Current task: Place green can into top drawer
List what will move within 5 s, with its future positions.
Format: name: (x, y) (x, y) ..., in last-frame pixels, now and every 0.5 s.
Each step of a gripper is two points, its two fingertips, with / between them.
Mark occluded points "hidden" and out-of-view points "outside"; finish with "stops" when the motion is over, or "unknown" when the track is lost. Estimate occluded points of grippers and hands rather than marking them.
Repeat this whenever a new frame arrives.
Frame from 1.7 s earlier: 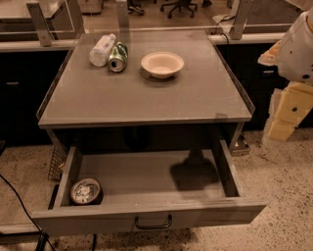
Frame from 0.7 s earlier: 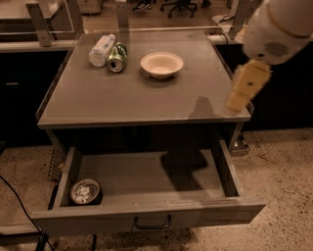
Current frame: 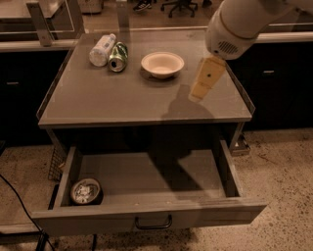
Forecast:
robot gripper with yellow fingers: (194, 101)/(199, 82) (193, 97)/(197, 79) (183, 90)/(188, 73) (166, 79)/(173, 65) (146, 70)/(153, 56) (126, 64)/(134, 52) (117, 64)/(125, 52) (113, 66)/(121, 54) (108, 67)/(119, 54) (103, 68)/(116, 55) (100, 70)/(117, 57)

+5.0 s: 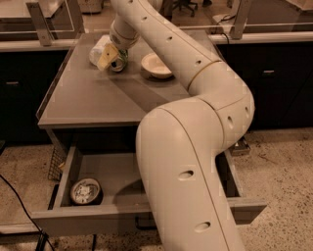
green soda can: (118, 57) (119, 57) (119, 56) (120, 54) (122, 52) (125, 50) (131, 48) (140, 47) (143, 47) (149, 50) (163, 55)
robot gripper with yellow fingers: (100, 70)/(117, 57) (103, 70)/(121, 58) (108, 69)/(123, 58) (112, 67)/(125, 57) (115, 65)/(128, 55) (119, 63)/(131, 53) (127, 61)/(138, 51) (140, 60)/(148, 48) (145, 61)/(152, 48) (153, 64)/(159, 48) (174, 73)/(177, 50)

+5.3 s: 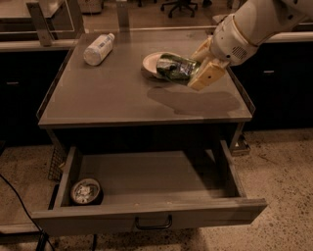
green soda can: (179, 70) (182, 76) (183, 92) (190, 122) (191, 157) (178, 161) (169, 170) (167, 172) (166, 172) (164, 175) (164, 177)
robot gripper with yellow fingers: (191, 87)/(191, 60) (194, 93)/(193, 66) (197, 109)/(193, 80) (207, 141)/(199, 108) (210, 177)/(199, 142) (195, 180)/(185, 148) (184, 186)/(175, 157) (182, 187)/(173, 160) (179, 186)/(172, 160) (177, 188)/(170, 163) (177, 191)/(170, 166)

